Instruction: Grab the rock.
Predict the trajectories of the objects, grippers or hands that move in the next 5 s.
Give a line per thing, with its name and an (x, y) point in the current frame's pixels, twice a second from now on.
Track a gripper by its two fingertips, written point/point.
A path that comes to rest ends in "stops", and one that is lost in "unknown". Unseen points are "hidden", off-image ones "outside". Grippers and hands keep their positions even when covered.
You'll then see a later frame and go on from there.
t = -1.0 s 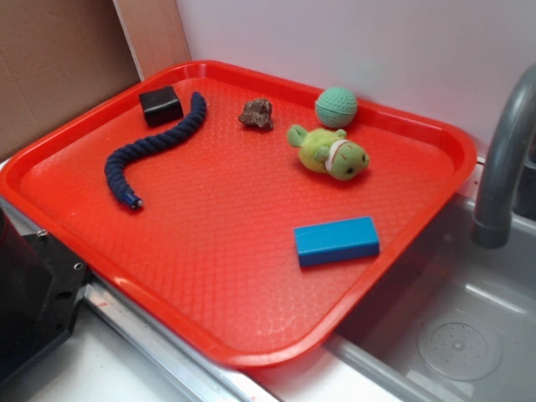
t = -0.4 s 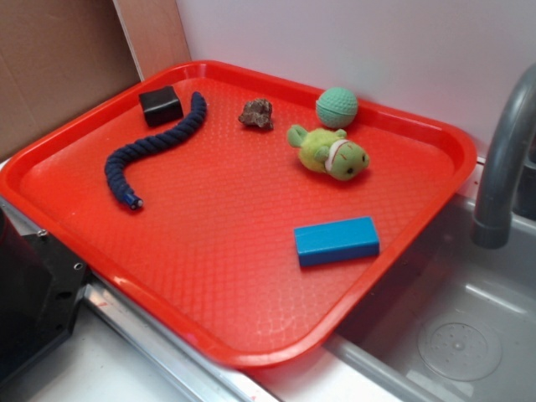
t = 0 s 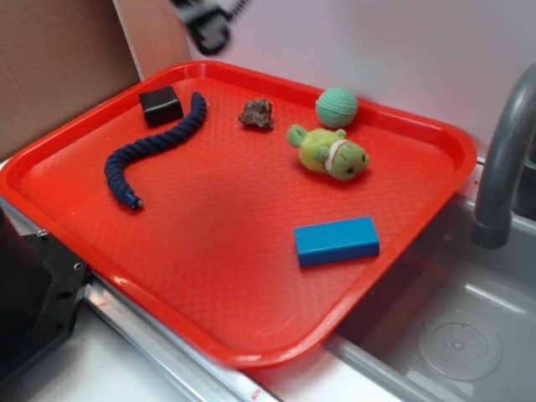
brown rock: (256, 114) (256, 114) (256, 114) (256, 114) hidden (250, 123) hidden hidden (237, 133) (229, 135) (228, 135)
robot's right gripper: (191, 4)/(220, 40) (259, 52)/(277, 75) (259, 61)/(276, 85) (254, 96)/(264, 122) (254, 99)/(265, 125) (234, 84)/(249, 109) (255, 117)/(267, 143) (267, 119)/(280, 140) (265, 128)/(271, 138) (259, 97)/(270, 113) (238, 85)/(232, 116)

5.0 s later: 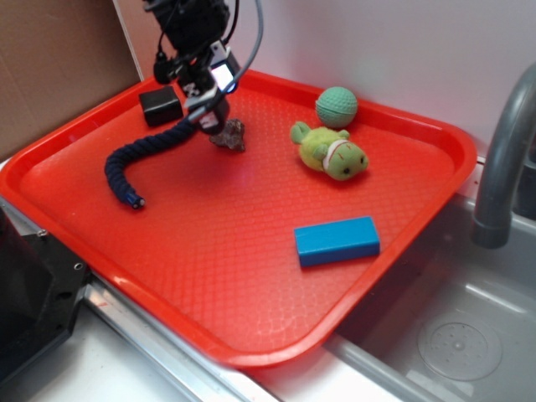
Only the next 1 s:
robot's right gripper: (238, 85)/(232, 116) (242, 124)/(231, 159) (252, 129)/(246, 155)

